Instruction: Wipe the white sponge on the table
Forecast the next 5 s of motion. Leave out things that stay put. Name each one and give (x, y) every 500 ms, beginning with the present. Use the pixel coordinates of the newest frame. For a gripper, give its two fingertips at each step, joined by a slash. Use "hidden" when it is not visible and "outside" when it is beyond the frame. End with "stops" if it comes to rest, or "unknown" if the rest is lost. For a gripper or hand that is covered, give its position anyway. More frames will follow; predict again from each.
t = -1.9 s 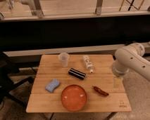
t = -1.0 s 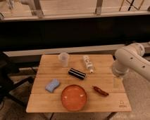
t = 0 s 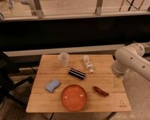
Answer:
robot gripper with yellow fingers: (116, 88)/(113, 76) (116, 88)/(113, 76) (116, 88)/(113, 76) (116, 88)/(113, 76) (116, 88)/(113, 76) (116, 88)/(113, 76) (116, 88)/(113, 76) (116, 88)/(113, 76) (116, 88)/(113, 76) (112, 87)/(109, 76) (108, 86)/(104, 76)

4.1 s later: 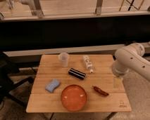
robot gripper with yellow fingers: (116, 88)/(113, 76) (112, 87)/(108, 76) (107, 86)/(103, 76) (103, 85)/(98, 76) (99, 85)/(93, 76) (95, 84)/(88, 76) (90, 83)/(83, 76) (86, 83)/(78, 76) (82, 82)/(73, 76) (78, 82)/(69, 76) (75, 81)/(66, 76)

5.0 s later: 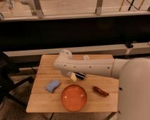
robot gripper with yellow fingers: (75, 81)/(66, 76) (74, 81)/(64, 77) (72, 82)/(62, 77) (71, 82)/(60, 78) (70, 82)/(59, 78) (68, 82)/(57, 79) (67, 82)/(55, 79) (65, 83)/(53, 80) (64, 83)/(52, 80) (62, 83)/(50, 81) (61, 83)/(48, 81)

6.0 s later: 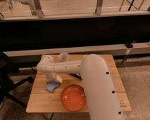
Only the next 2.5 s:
robot gripper with yellow fingers: (61, 83)/(48, 81) (61, 83)/(48, 81) (62, 84)/(49, 81) (61, 85)/(49, 81) (61, 86)/(49, 82) (61, 87)/(49, 82)

